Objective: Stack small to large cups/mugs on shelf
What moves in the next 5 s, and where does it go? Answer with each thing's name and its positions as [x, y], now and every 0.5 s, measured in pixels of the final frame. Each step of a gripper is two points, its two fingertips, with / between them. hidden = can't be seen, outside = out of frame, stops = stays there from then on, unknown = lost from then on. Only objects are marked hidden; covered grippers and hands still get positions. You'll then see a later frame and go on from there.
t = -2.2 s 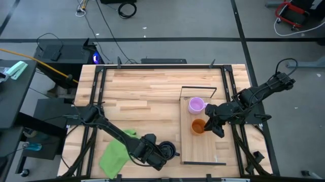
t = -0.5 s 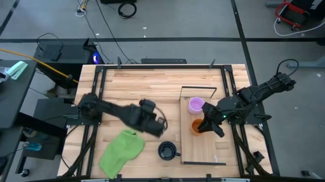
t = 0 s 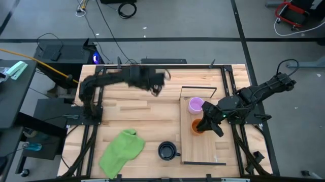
black mug: [168, 151] [168, 151] [168, 151] [168, 151] [168, 151] [168, 151] [168, 151] [168, 150] [168, 150] [170, 149] [176, 145]
robot's left gripper: [146, 83]/[147, 84] [141, 78]/[142, 79] [140, 99]/[140, 100] [138, 107]/[139, 107] [142, 106]/[143, 107] stops
robot's right gripper: [198, 131]/[197, 128] [190, 117]/[189, 115] [176, 119]/[176, 116] [172, 135]/[172, 131] [171, 141]/[171, 137] [170, 144]/[170, 141] [168, 144]/[169, 141] [167, 143]/[168, 140] [167, 143]/[168, 141] [165, 142]/[165, 142] [163, 135]/[163, 134]

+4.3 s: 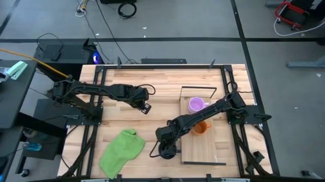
black mug: [168, 150] [174, 146] [179, 143] [190, 142] [199, 147] [202, 154] stops
robot's right gripper: [167, 142]/[167, 142] [162, 139]/[162, 139] [173, 130]/[173, 129] [186, 131]/[186, 130] [201, 137]/[201, 137] [202, 145]/[202, 145] [201, 147]/[201, 146] [201, 146]/[201, 146] [199, 144]/[199, 144] stops

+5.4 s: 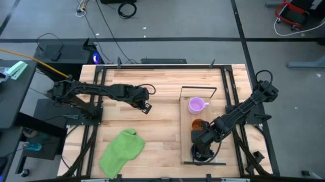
robot's left gripper: [143, 105]/[144, 106] [144, 105]/[144, 106] [144, 105]/[144, 106] [144, 105]/[144, 106] [143, 105]/[144, 105] [143, 105]/[144, 106] [143, 105]/[144, 106] [143, 105]/[144, 106] [147, 104]/[148, 105] [161, 92]/[162, 92] [151, 96]/[152, 97]
robot's right gripper: [199, 145]/[199, 143] [200, 145]/[200, 144] [200, 145]/[200, 143] [198, 144]/[197, 142] [198, 144]/[197, 143] [198, 145]/[197, 142] [197, 144]/[197, 141] [199, 138]/[199, 134] [207, 124]/[207, 121] [222, 125]/[221, 123] [229, 126]/[226, 123]

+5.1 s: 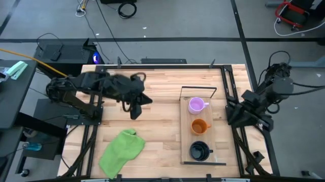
robot's left gripper: [152, 99]/[152, 100] [143, 108]/[143, 109] [135, 109]/[135, 110] [131, 113]/[131, 114] [131, 106]/[130, 107] [133, 96]/[133, 97] [133, 99]/[133, 100] [134, 100]/[134, 100] [129, 94]/[129, 95] [122, 91]/[122, 92] [120, 91]/[120, 92]
robot's right gripper: [232, 127]/[229, 124] [249, 130]/[244, 127] [257, 120]/[251, 118] [260, 125]/[255, 123] [247, 118]/[243, 115] [232, 116]/[229, 113] [229, 119]/[226, 116] stops

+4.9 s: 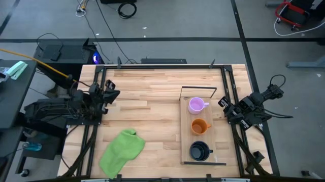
robot's left gripper: [120, 91]/[120, 92] [116, 91]/[116, 92] [115, 93]/[115, 94] [125, 99]/[125, 100] stops
robot's right gripper: [228, 119]/[225, 116] [228, 119]/[225, 116] [228, 119]/[225, 116] [224, 122]/[221, 119] [217, 126]/[215, 123] [211, 122]/[209, 118] stops

